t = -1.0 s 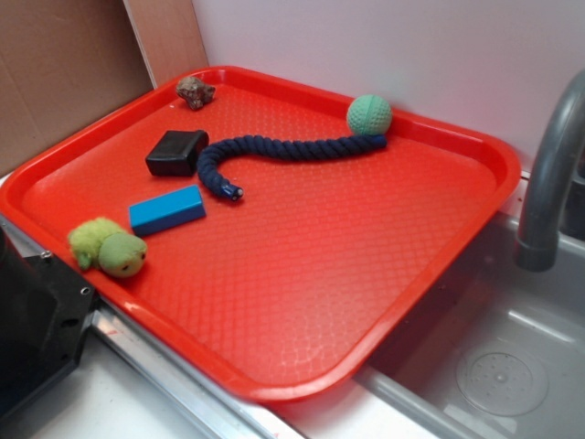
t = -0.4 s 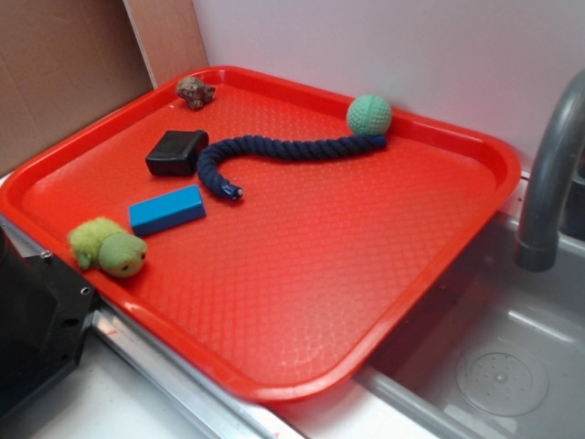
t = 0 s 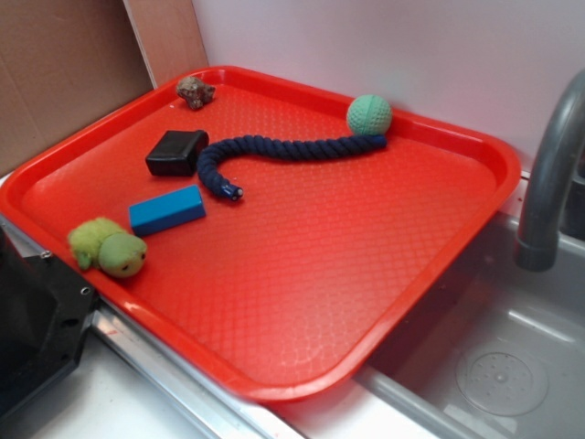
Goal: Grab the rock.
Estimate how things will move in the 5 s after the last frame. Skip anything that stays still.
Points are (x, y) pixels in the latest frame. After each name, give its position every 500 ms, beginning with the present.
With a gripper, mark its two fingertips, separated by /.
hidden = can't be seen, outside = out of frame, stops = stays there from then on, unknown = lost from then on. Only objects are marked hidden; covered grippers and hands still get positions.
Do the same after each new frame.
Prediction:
brown rock: (195, 92) (195, 92) (195, 92) (195, 91) (197, 87) (196, 86) (196, 86) (194, 85) (191, 85) (188, 84) (180, 65)
robot gripper: outside (144, 37)/(200, 32) (144, 39)/(200, 34) (145, 62)/(198, 57) (187, 86)/(230, 89) (165, 81)/(211, 88) (148, 69)/(196, 72) (160, 81)/(204, 85) (163, 84)/(202, 88) (167, 86)/(200, 91) (158, 64)/(190, 70)

